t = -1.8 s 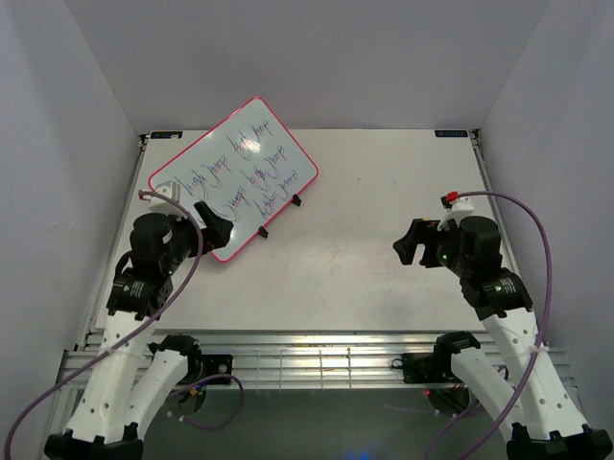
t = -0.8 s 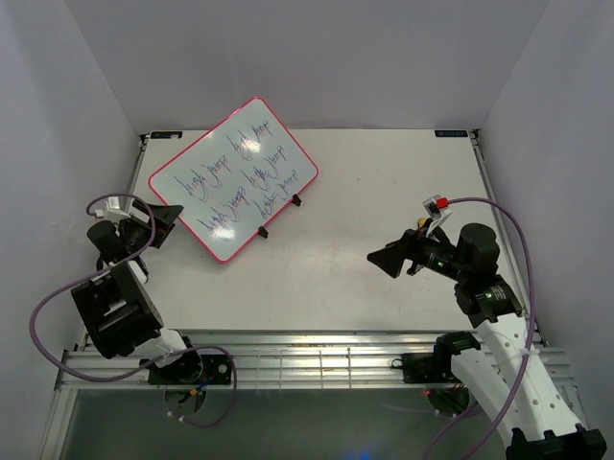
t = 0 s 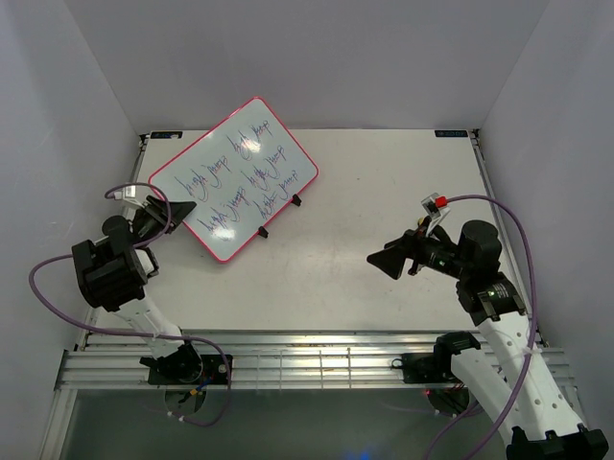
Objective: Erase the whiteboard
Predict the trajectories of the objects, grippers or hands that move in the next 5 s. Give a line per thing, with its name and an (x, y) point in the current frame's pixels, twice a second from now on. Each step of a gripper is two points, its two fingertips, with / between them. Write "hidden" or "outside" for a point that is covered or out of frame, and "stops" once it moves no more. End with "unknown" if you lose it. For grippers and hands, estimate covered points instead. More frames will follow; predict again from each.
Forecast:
pink-framed whiteboard: (234, 179) (234, 179) (234, 179) (234, 179) (234, 179) (234, 178) (245, 162) (260, 144) (294, 233) (303, 264) (308, 274)
robot's left gripper: (192, 206)/(195, 202) (192, 202)/(194, 199) (192, 202)/(194, 200) (193, 204)/(195, 202) (197, 204)/(198, 204) (197, 201)/(198, 201) (192, 187)/(193, 187) (216, 152)/(216, 152) (245, 226)/(246, 226) (254, 251)/(254, 251) (258, 264)/(259, 264)
robot's right gripper: (368, 255)/(384, 244) (369, 253)/(385, 241) (368, 253)/(384, 241) (368, 254)/(385, 242) (368, 256)/(384, 243) (368, 256)/(384, 243) (368, 256)/(384, 244) (368, 245)/(387, 242) (418, 193)/(444, 204) (420, 219)/(450, 227) (415, 224)/(437, 227)

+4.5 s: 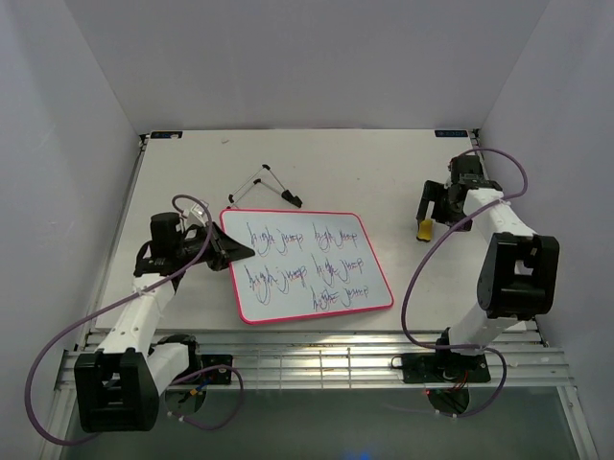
pink-framed whiteboard: (303, 265) (308, 275) (311, 281) stops
yellow eraser: (424, 229) (424, 229) (424, 229) (424, 229) (420, 229) (333, 247) (264, 259) (255, 250) (250, 243) (255, 241) (262, 241)
robot's left gripper: (254, 253)/(255, 252) (258, 265)/(259, 264) stops
robot's right gripper: (420, 220)/(450, 228) (415, 224)/(436, 227) (417, 227)/(434, 230) (418, 228)/(431, 230) (419, 229)/(430, 230) (311, 237)/(319, 233) (262, 260)/(269, 254) (269, 246)/(277, 240) (249, 246)/(256, 240) (288, 241)/(296, 236) (237, 241)/(244, 235)

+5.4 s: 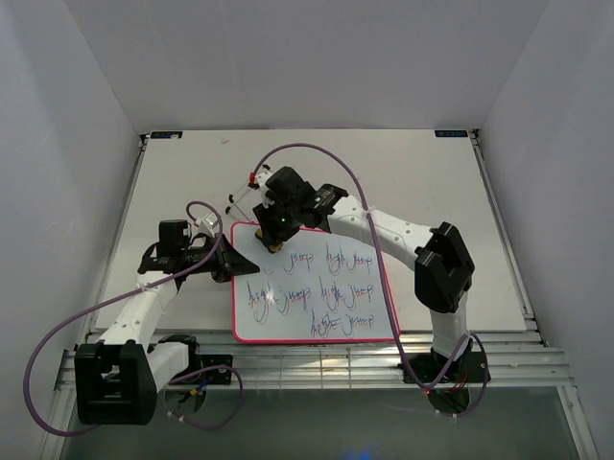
yellow eraser: (269, 241) (278, 256) (282, 273) (276, 278) (325, 263) (295, 262) (312, 263) (368, 263) (325, 255) (347, 249) (357, 246)
robot's right gripper: (265, 242)/(273, 237) (263, 255)/(270, 249) (281, 277)/(288, 270) (270, 283)/(277, 275) (324, 260)/(332, 257) (277, 262)/(285, 256) (334, 269)/(342, 267) (368, 264)/(375, 264) (319, 257)/(326, 255) (340, 245)/(347, 244) (343, 243)/(351, 242)

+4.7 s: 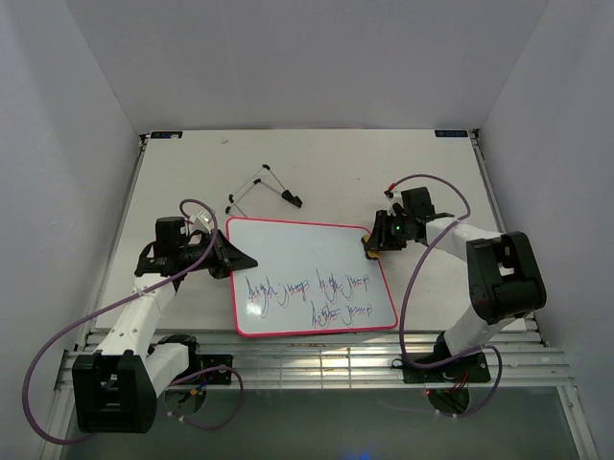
pink-framed whiteboard: (308, 277) (308, 277) (309, 278) (308, 279) (305, 278) (301, 271) (298, 267) stops
yellow eraser: (370, 247) (337, 246) (294, 245) (355, 266) (308, 286) (354, 276) (339, 277) (351, 264) (343, 256) (306, 258) (323, 249)
robot's left gripper: (255, 264)/(256, 263) (255, 264)/(256, 263) (255, 266)/(256, 265) (255, 265)/(255, 264) (253, 266)/(254, 265) (245, 257)/(246, 256) (243, 255)/(244, 254) (245, 255)/(246, 253) stops
robot's right gripper: (366, 248)/(373, 249) (290, 238)/(297, 235) (291, 248)/(298, 245) (360, 264)/(367, 263) (291, 293)/(297, 288) (361, 277)/(368, 278) (340, 276)/(347, 274) (352, 260)/(359, 260) (358, 254)/(365, 254) (295, 260)/(301, 257) (342, 239)/(349, 238)

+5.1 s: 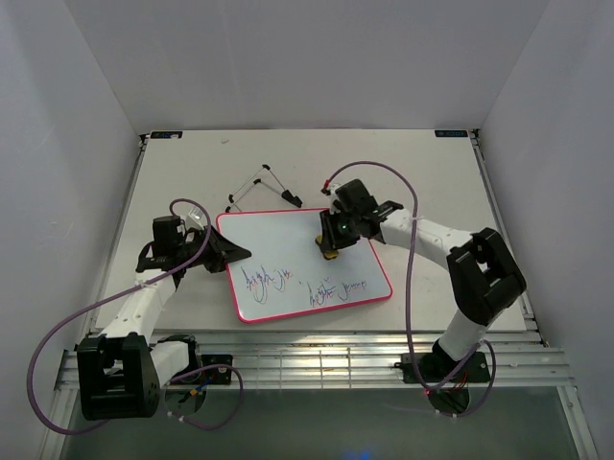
pink-framed whiteboard: (300, 264) (301, 265) (304, 266) (304, 267) (304, 268) (305, 271) (305, 272) stops
yellow eraser: (327, 247) (267, 279) (289, 265) (247, 282) (273, 262) (268, 265) (266, 286) (246, 281) (257, 280) (271, 286) (274, 307)
robot's right gripper: (321, 249)/(329, 247) (247, 293)/(253, 287) (285, 266)/(293, 261) (245, 285)/(252, 278) (263, 266)/(270, 260) (262, 270)/(270, 264) (261, 291)/(268, 284) (241, 285)/(249, 279) (258, 278)/(266, 273) (260, 307)/(266, 300) (273, 311)/(279, 305)

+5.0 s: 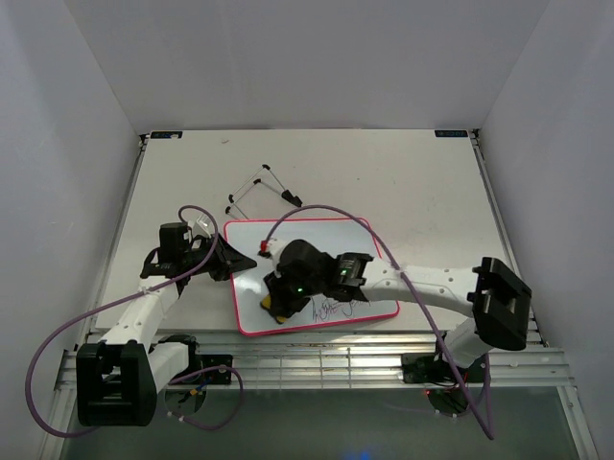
pink-framed whiteboard: (308, 276) (308, 275) (306, 276) (299, 273) (294, 271) (291, 269) stops
yellow eraser: (274, 309) (330, 293) (283, 310) (340, 288) (359, 287) (336, 296) (311, 303) (341, 299) (293, 310) (296, 299) (318, 288)
robot's left gripper: (253, 266)/(255, 264) (253, 266)/(255, 263) (252, 267)/(254, 264) (244, 263)/(247, 260) (238, 260)/(240, 257) (235, 256)/(237, 253) stops
robot's right gripper: (273, 311)/(280, 305) (336, 291)/(344, 289) (267, 319)/(272, 314) (337, 291)/(343, 289) (364, 285)/(371, 286) (325, 301)/(331, 299) (295, 306)/(301, 303) (358, 296)/(365, 296) (278, 316)/(285, 312) (302, 297)/(309, 295) (300, 289)/(308, 287)

